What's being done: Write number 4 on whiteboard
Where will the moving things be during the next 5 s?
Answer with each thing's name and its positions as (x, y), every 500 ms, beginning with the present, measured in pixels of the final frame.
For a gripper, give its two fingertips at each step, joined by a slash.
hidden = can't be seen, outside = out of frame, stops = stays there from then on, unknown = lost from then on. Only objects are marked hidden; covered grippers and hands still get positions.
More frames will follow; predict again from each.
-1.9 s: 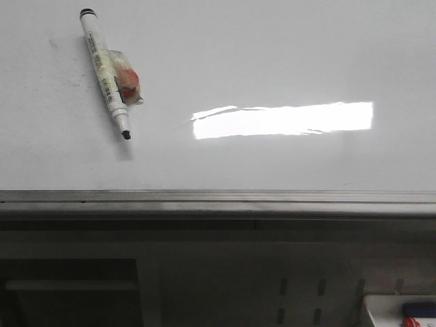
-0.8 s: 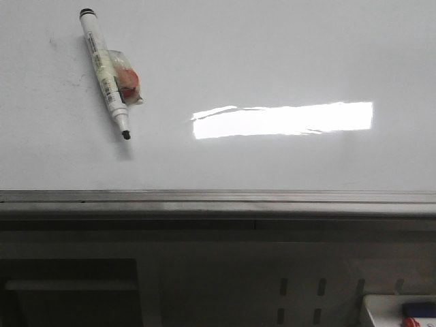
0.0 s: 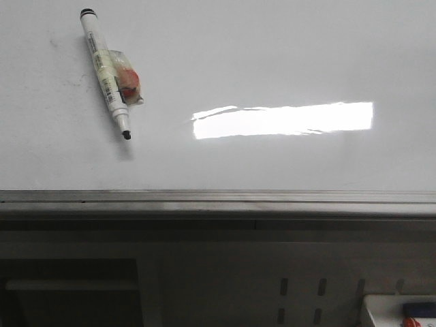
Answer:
white marker with taped red magnet: (106, 74) (106, 74) (106, 74) (105, 68) (92, 17) (77, 38) (68, 60) (73, 71) (72, 76) (173, 38) (251, 14)
left gripper: outside (101, 86)/(65, 112) (124, 95)/(93, 118) (133, 123)/(121, 131) (79, 122)/(87, 96) (55, 149)/(72, 114) (39, 155)/(57, 120) (33, 161)/(46, 124) (41, 176)/(45, 101) outside outside
right gripper: outside outside outside outside outside outside (62, 21)/(126, 18) (50, 77)/(89, 67) (55, 82)/(81, 73) (169, 30)/(186, 33) (251, 11)/(266, 11)

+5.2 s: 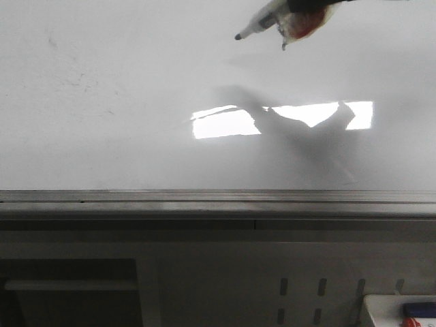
white marker with taped red magnet: (289, 3) (273, 14) (249, 49) (206, 104) (281, 80) (308, 27) (279, 11) (268, 59) (275, 125) (258, 69) (154, 4)
right gripper: (290, 3)/(304, 1) (271, 15)/(285, 11) (244, 50)/(260, 45) (200, 105)/(217, 99) (277, 79)/(293, 76) outside (260, 15)/(276, 14) (264, 55)/(280, 53) (270, 123)/(286, 118) (258, 65)/(275, 61) outside

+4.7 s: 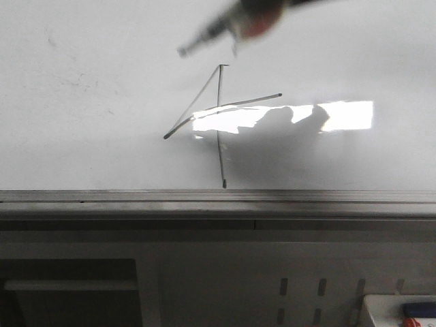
white marker with taped red magnet: (244, 8) (84, 1) hidden hidden hidden hidden (109, 69) (113, 72) (108, 74) stops
left gripper: outside outside outside outside outside outside (117, 87)/(97, 93) (123, 90)/(103, 97) (144, 77)/(89, 93) outside outside

